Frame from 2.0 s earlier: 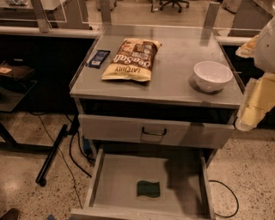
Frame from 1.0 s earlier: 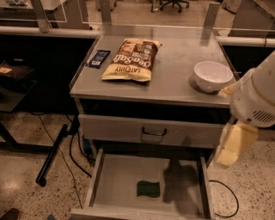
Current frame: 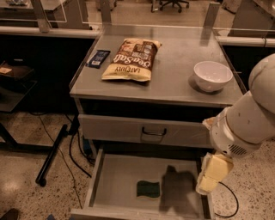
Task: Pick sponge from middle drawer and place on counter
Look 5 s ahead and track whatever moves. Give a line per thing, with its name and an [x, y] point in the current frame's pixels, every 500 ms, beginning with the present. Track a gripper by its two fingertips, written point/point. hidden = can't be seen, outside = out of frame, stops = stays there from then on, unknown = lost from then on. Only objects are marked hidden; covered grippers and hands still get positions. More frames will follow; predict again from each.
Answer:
robot gripper: [201, 192]/[204, 123] [193, 197]/[196, 133] [185, 203]/[188, 143] [178, 206]/[182, 151] [174, 205]/[178, 156] [175, 207]/[179, 157] [170, 212]/[175, 165] [161, 215]/[166, 171] [157, 212]/[163, 170] [152, 211]/[159, 170] [150, 208]/[157, 168]

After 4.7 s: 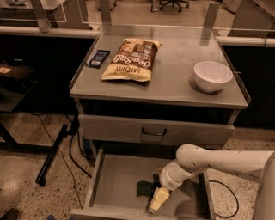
green and yellow sponge: [148, 190] [148, 190] [148, 190] [148, 190] [148, 190] [148, 190] [148, 188] [148, 188] [148, 191] [148, 190] [145, 184]
grey drawer: [148, 186] [148, 186] [148, 186] [148, 186] [148, 186] [148, 186] [148, 186] [148, 188] [147, 191] stops
robot gripper: [152, 211]/[159, 171] [149, 206]/[156, 167] [147, 205]/[155, 168] [147, 208]/[154, 172] [146, 208]/[154, 173] [145, 207]/[153, 173] [145, 200]/[151, 175] [145, 195]/[149, 178] [145, 198]/[150, 180] [144, 197]/[149, 179] [142, 190]/[147, 173]

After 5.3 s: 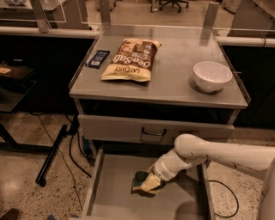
green and yellow sponge: [147, 182] [149, 180] [152, 178] [157, 170] [162, 162] [165, 154] [165, 148] [168, 127] [167, 118] [163, 108] [156, 83]
robot gripper: [142, 189]/[147, 171] [145, 186]/[150, 168] [147, 184]/[152, 166] [150, 176]/[156, 158] [154, 168]/[161, 150] [156, 161]/[164, 143] [155, 154]/[163, 137] [158, 131]/[167, 116] [157, 121]/[166, 106] [152, 111]/[162, 97] [145, 87]/[155, 73]

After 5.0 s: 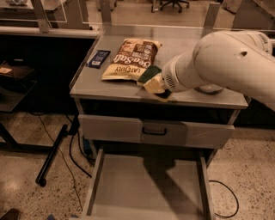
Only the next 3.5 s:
green and yellow sponge: [156, 83] [158, 85] [163, 81] [173, 75] [177, 74] [177, 74] [177, 74] [180, 79]
robot gripper: [145, 87]/[155, 73] [148, 89]/[157, 75] [152, 85]/[161, 72] [162, 79]/[170, 66] [166, 78]/[174, 65] [166, 78]/[174, 65] [166, 78]/[174, 65] [156, 87]/[177, 59]

